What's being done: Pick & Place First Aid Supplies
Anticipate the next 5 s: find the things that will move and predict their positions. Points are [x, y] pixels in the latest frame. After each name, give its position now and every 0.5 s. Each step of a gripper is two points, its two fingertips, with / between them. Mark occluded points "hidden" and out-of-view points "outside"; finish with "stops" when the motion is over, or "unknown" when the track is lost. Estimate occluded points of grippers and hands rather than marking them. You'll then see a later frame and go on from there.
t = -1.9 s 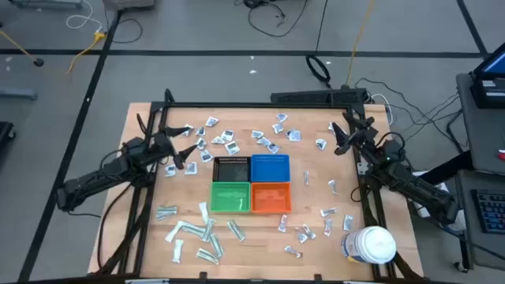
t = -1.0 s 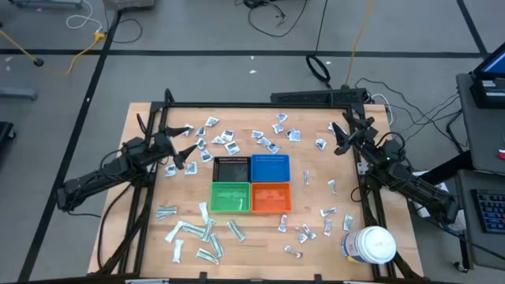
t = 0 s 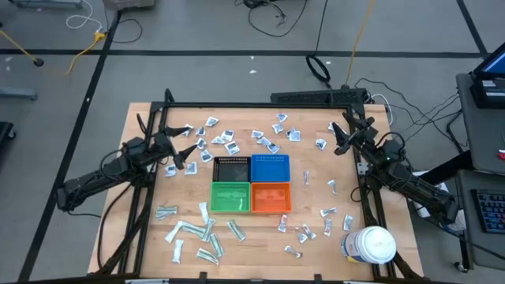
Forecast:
robot's left gripper: [189, 128]/[197, 144] [189, 128]/[197, 144] [189, 128]/[197, 144] [189, 128]/[197, 144] [188, 126]/[196, 142] [181, 125]/[189, 141] [181, 127]/[189, 142] [195, 151]/[199, 165] [195, 176]/[198, 190] [195, 188]/[195, 204] [192, 193]/[190, 211]

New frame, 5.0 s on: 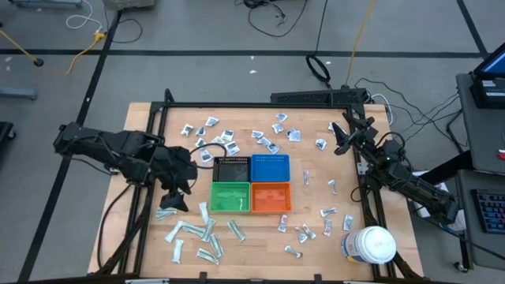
robot's left gripper: [192, 193]/[190, 211] [187, 190]/[185, 210] [185, 198]/[177, 220] [188, 208]/[179, 230] [191, 214]/[182, 235] [194, 220]/[187, 236] [195, 221]/[189, 235] [194, 228]/[190, 236] [187, 231]/[187, 231] [172, 219]/[172, 219] [182, 206]/[182, 206]

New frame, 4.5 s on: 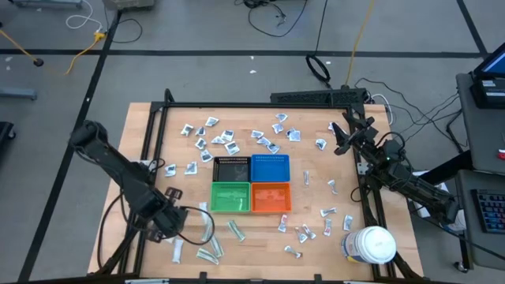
robot's left gripper: [172, 219]/[172, 219] [182, 206]/[182, 206] [193, 195]/[193, 195] [216, 193]/[216, 193] [228, 193]/[228, 193] [230, 197]/[230, 197] [230, 193]/[230, 202] [224, 189]/[224, 200] [213, 191]/[215, 201] [189, 199]/[195, 207] [170, 214]/[178, 222]

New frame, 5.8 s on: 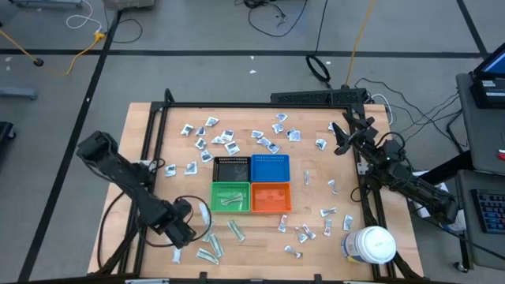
white long sachet: [174, 231] [174, 231] [173, 231] [167, 229] [165, 222] [183, 207] [208, 200] [224, 197] [230, 198] [233, 201] [234, 202]
robot's left gripper: [174, 224]/[182, 231] [175, 226]/[183, 232] [177, 229]/[178, 231] [172, 226]/[172, 226] [169, 219]/[169, 219] [189, 205]/[189, 205] [213, 197]/[213, 197] [227, 194]/[227, 194] [235, 196]/[235, 196] [237, 194]/[237, 198] [234, 191]/[234, 202]

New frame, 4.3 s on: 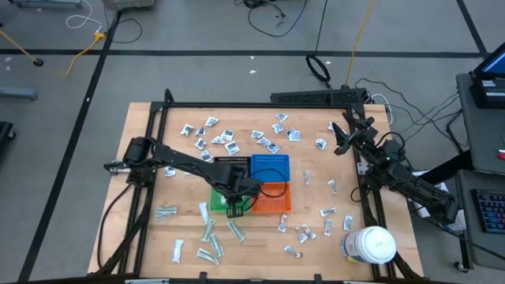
robot's left gripper: [237, 195]/[237, 197] [236, 192]/[237, 202] [227, 188]/[228, 199] [218, 190]/[219, 201] [194, 195]/[195, 206] [171, 200]/[172, 211] [172, 203]/[175, 213] [171, 203]/[174, 213] [171, 205]/[173, 212] [170, 210]/[170, 211] [165, 207]/[165, 209]

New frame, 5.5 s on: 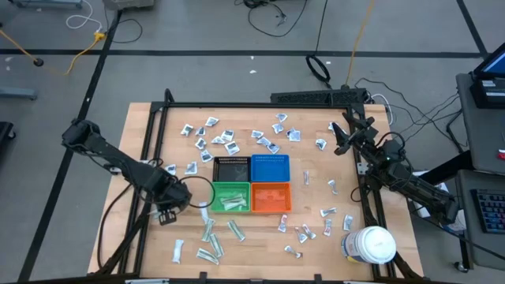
green-printed long sachet: [160, 211] [185, 203] [213, 196] [228, 195] [230, 196] stops
robot's left gripper: [166, 207]/[166, 208] [188, 202]/[188, 202] [214, 196]/[214, 196] [233, 193]/[233, 193] [236, 192]/[237, 197] [230, 183]/[236, 191] [218, 185]/[224, 194] [196, 190]/[204, 202] [174, 196]/[181, 208] [164, 200]/[172, 211] [164, 204]/[172, 215]

